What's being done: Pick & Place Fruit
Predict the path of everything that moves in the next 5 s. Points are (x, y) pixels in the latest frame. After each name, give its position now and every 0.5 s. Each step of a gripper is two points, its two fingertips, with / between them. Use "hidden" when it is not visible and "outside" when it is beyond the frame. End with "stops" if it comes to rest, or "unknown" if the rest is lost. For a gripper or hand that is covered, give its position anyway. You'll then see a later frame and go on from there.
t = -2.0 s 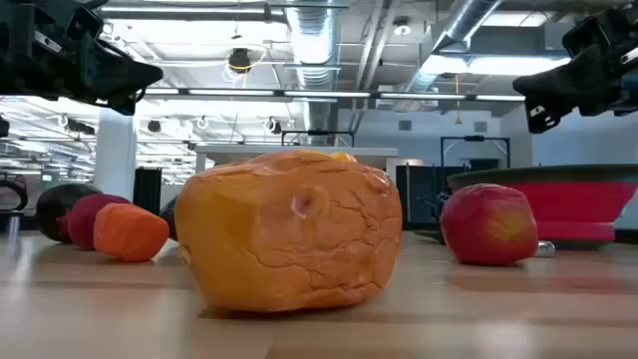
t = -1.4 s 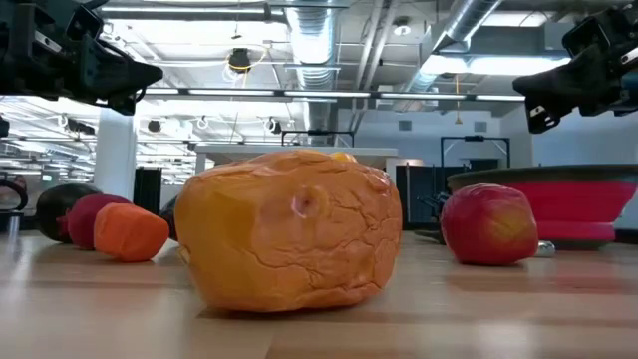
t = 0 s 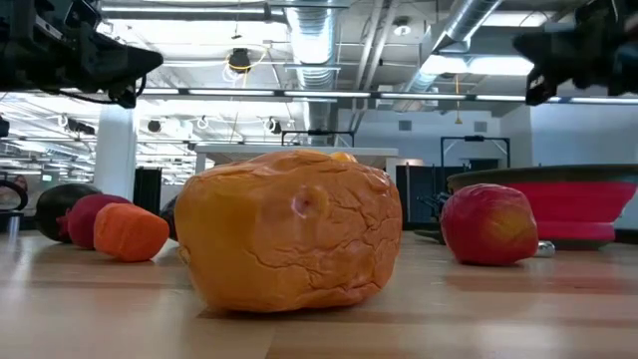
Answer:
red collapsible bowl: (549, 205) (549, 205) (549, 205) (549, 205) (548, 204) (538, 186) (478, 106) (400, 44) (358, 84) (351, 102) (353, 116)
robot's left gripper: (162, 61)/(162, 61) (165, 61)/(165, 61) (175, 86)/(175, 86) (183, 91)/(183, 91) (184, 89)/(184, 89) (185, 88)/(185, 88) (185, 88)/(185, 88) (185, 86)/(185, 86) stops
robot's right gripper: (514, 39)/(514, 39) (487, 89)/(487, 90) (500, 139)/(509, 142) (519, 196)/(522, 192) (523, 203)/(523, 203) (532, 180)/(531, 180) (481, 94)/(481, 94) (385, 43)/(385, 43) (381, 106)/(382, 107) (379, 113)/(380, 114) (383, 123)/(384, 124)

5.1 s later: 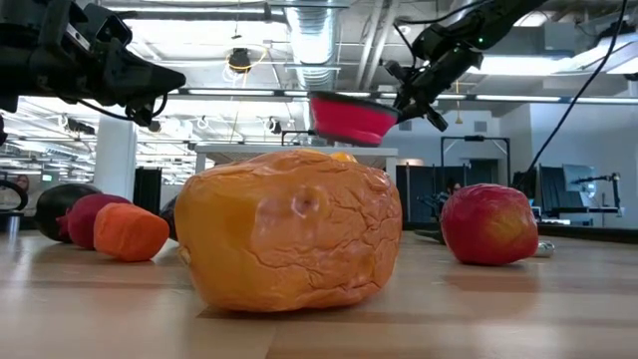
red collapsible bowl: (353, 118) (353, 119) (349, 127) (346, 127) stops
robot's right gripper: (384, 123)/(384, 124) (384, 124)/(385, 125) (376, 141)/(378, 143) (374, 138)/(377, 141) (364, 127)/(373, 138) (368, 102)/(380, 114) outside/(363, 9) outside/(404, 4) (484, 72)/(468, 101) (518, 191)/(495, 183) (488, 261)/(491, 239)

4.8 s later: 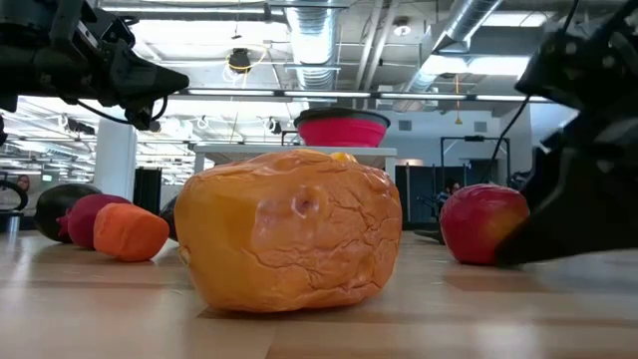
red-yellow apple: (486, 224) (480, 218) (416, 123) (364, 86) hidden hidden hidden hidden hidden hidden hidden
robot's left gripper: (189, 83)/(189, 83) (189, 82)/(189, 82) (189, 82)/(189, 82) (189, 81)/(189, 81) (189, 80)/(189, 80) (191, 86)/(191, 86) (191, 87)/(191, 87) (191, 86)/(191, 86) (190, 87)/(190, 87) (195, 89)/(195, 89) (170, 141)/(165, 139)
robot's right gripper: (499, 261)/(494, 234) (474, 227)/(487, 223) (409, 120)/(424, 121) (342, 28)/(353, 40) (335, 109)/(345, 116) (331, 127)/(342, 133) (333, 129)/(347, 134) (335, 121)/(349, 123) (328, 60)/(337, 62) (364, 73)/(373, 85) (365, 86)/(376, 105)

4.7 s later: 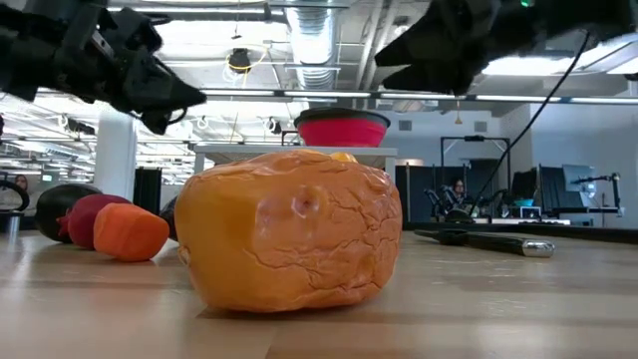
dark avocado: (71, 212) (81, 212) (91, 212) (150, 212) (170, 214) (171, 214) (181, 187) (253, 76) (337, 49) (332, 87) hidden
robot's left gripper: (206, 101)/(206, 101) (130, 148)/(113, 143) (90, 213)/(59, 210) (140, 211)/(129, 204) (162, 210)/(154, 205) (188, 215)/(186, 211) (196, 207)/(190, 201) (280, 50)/(282, 38) (341, 54)/(355, 55) (329, 98)/(344, 102) (319, 111)/(334, 114)
robot's right gripper: (375, 64)/(383, 85) (355, 107)/(369, 123) (341, 106)/(355, 123) (340, 104)/(355, 121) (340, 104)/(355, 121) (340, 104)/(355, 121) (340, 104)/(355, 121) (335, 99)/(351, 117) stops

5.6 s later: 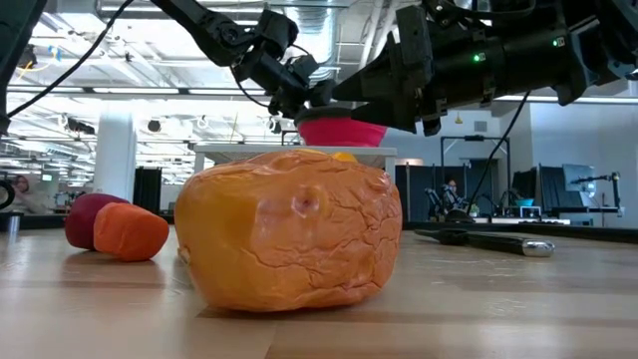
dark red pomegranate: (98, 221) (98, 221) (98, 221) (98, 221) (98, 221) (99, 221) (108, 193) (162, 135) (238, 85) (247, 77) (253, 88)
robot's left gripper: (318, 120)/(335, 119) (313, 81)/(328, 79) (247, 65)/(235, 51) (134, 200)/(94, 198) (118, 206)/(61, 199) (128, 226)/(69, 222) (123, 246)/(77, 247) (189, 157)/(171, 135) (259, 100)/(253, 68) (266, 98)/(261, 68) (270, 92)/(263, 60)
robot's right gripper: (333, 96)/(349, 116) (333, 98)/(350, 118) (333, 98)/(350, 118) (333, 96)/(349, 116) (328, 88)/(345, 109) (328, 89)/(345, 110) (328, 91)/(345, 111) (326, 89)/(341, 107) (274, 64)/(277, 52) (237, 85)/(238, 59) (236, 81)/(240, 66)

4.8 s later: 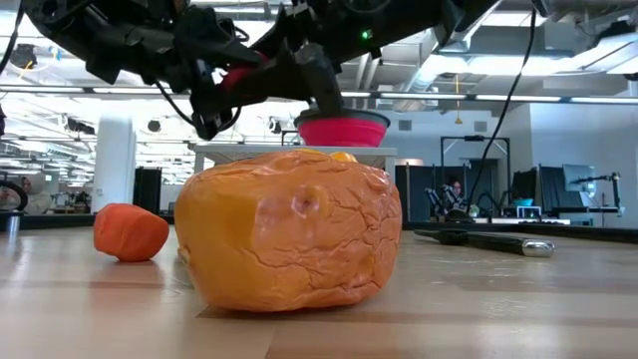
dark red pomegranate: (246, 77) (262, 106) (318, 58) (357, 0) (357, 0) (357, 0) (361, 0) (363, 10) (340, 73) (299, 74) (301, 80)
robot's left gripper: (267, 96)/(262, 66) (286, 48)/(265, 3) outside/(257, 10) outside outside outside outside outside (342, 68)/(343, 68) (302, 82)/(302, 65) (304, 88)/(304, 71)
robot's right gripper: (235, 87)/(238, 65) (244, 106)/(248, 100) (316, 32)/(309, 52) outside outside outside outside outside/(326, 3) (347, 58)/(327, 92) (380, 59)/(367, 61) (321, 49)/(328, 55)

